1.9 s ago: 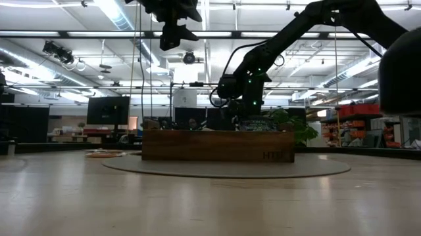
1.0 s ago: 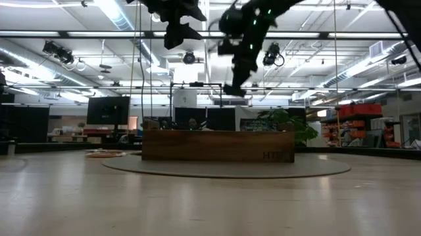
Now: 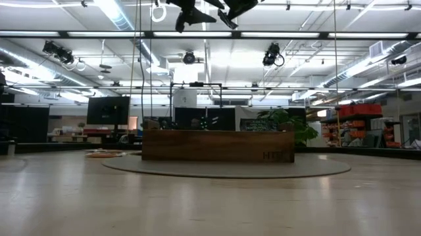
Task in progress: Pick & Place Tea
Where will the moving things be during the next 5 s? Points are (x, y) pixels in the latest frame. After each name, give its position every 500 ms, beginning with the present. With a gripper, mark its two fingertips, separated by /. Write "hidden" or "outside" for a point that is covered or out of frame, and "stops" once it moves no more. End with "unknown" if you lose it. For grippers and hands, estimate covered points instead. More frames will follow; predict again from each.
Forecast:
dark green tea packet: (227, 20) (228, 14) (224, 10) (222, 8) (221, 8) (218, 12) (208, 24) (199, 35) (190, 38) (183, 40) (184, 39)
robot's left gripper: (216, 20)/(224, 8) (214, 10)/(222, 2) (217, 8)/outside (217, 7)/outside (213, 12)/outside (214, 12)/(216, 8) (211, 17)/(211, 17) (187, 33)/(187, 33) (178, 31)/(178, 31) (176, 36)/(176, 36) (177, 35)/(177, 35)
robot's right gripper: (228, 19)/(228, 19) (228, 12)/(228, 12) (223, 7)/(223, 7) (225, 9)/(225, 9) (223, 7)/(223, 7) (222, 7)/(222, 7) (222, 11)/(224, 10) outside/(231, 4) (214, 2)/(213, 18) (187, 11)/(188, 27) (186, 30)/(188, 40)

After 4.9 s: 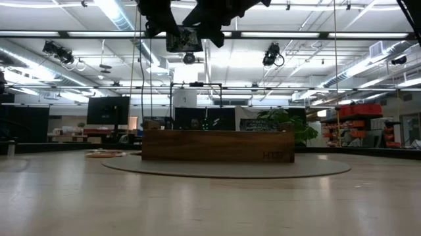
dark green tea packet: (184, 39) (184, 39) (216, 30) hidden hidden hidden hidden hidden (243, 1) (242, 4) (241, 9)
robot's left gripper: (177, 35)/(177, 35) (177, 36)/(177, 36) (179, 30)/(180, 24) outside outside outside outside outside outside outside (236, 2)/(236, 2)
robot's right gripper: (185, 25)/(187, 38) (187, 35)/(187, 35) (217, 26)/(217, 26) outside outside outside outside outside outside outside/(245, 0) (245, 2)/(245, 13)

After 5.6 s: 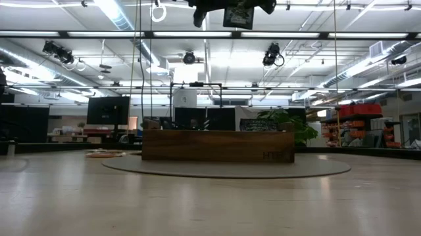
dark green tea packet: (239, 15) (245, 51) (251, 87) (253, 99) (256, 111) (258, 123) (258, 124) (259, 124) (259, 125) (258, 123) (258, 120)
robot's left gripper: (236, 4)/(236, 4) outside (213, 3)/outside (213, 3)/outside (213, 4)/outside (213, 4)/outside (209, 13)/(210, 9) stops
robot's right gripper: (245, 7)/(245, 7) (250, 24)/(250, 25) (257, 77)/(257, 77) (266, 102)/(266, 102) (271, 113)/(271, 113) (271, 111)/(270, 114) (259, 89)/(258, 95) (265, 101)/(263, 105) (265, 105)/(264, 109) (265, 113)/(265, 113) (261, 109)/(261, 110)

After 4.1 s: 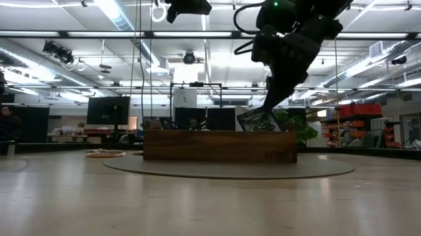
robot's left gripper: (209, 14)/(210, 10) (209, 14)/(210, 10) (208, 14)/(210, 11) (207, 16)/(209, 13) (207, 16)/(209, 13) (207, 16)/(209, 13) (176, 53)/(179, 51) (115, 102)/(132, 101) (96, 132)/(117, 131) (94, 146)/(114, 147) (94, 149)/(115, 151)
robot's right gripper: (265, 108)/(264, 111) (265, 112)/(265, 113) (262, 108)/(262, 108) (274, 113)/(274, 113) (269, 112)/(269, 112) (275, 114)/(276, 116) (278, 69)/(281, 76) (278, 55)/(280, 64) (274, 49)/(277, 58) stops

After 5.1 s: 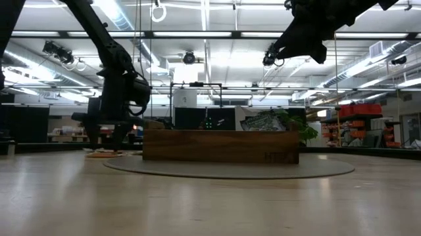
orange tea packet: (102, 151) (112, 145) (122, 138) (155, 86) (187, 33) (187, 31) (187, 31) (189, 29) (188, 29) (188, 29) (196, 28)
robot's left gripper: (95, 150)/(115, 152) (107, 153)/(111, 153) (126, 136)/(127, 136) (176, 67)/(177, 66) (186, 37)/(187, 37) (186, 34)/(187, 34) (185, 35)/(186, 35) (188, 33)/(188, 33) stops
robot's right gripper: (274, 48)/(276, 58) (274, 49)/(276, 58) (273, 49)/(276, 59) (257, 27)/(260, 38) (241, 9)/(244, 21) (205, 16)/(210, 26) (196, 14)/(201, 25) (189, 16)/(195, 29) (192, 21)/(192, 22) (192, 22)/(192, 22) (199, 20)/(199, 20)

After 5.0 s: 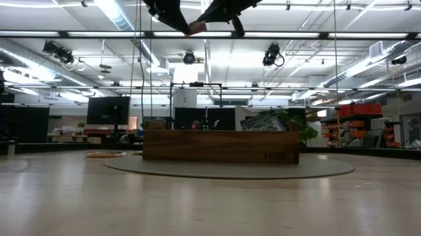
orange tea packet: (196, 28) (204, 17) (212, 7) (217, 0) hidden (216, 0) hidden (222, 29) (216, 68) (220, 98) (222, 121)
robot's left gripper: (187, 33)/(189, 33) (201, 8)/outside outside outside outside outside outside (215, 21)/(215, 21) (207, 58)/(207, 58) (214, 88)/(214, 88) (215, 111)/(215, 111)
robot's right gripper: (199, 20)/(199, 20) (221, 0)/(221, 0) outside outside outside outside outside outside outside/(238, 1) outside/(241, 5) outside/(241, 4)

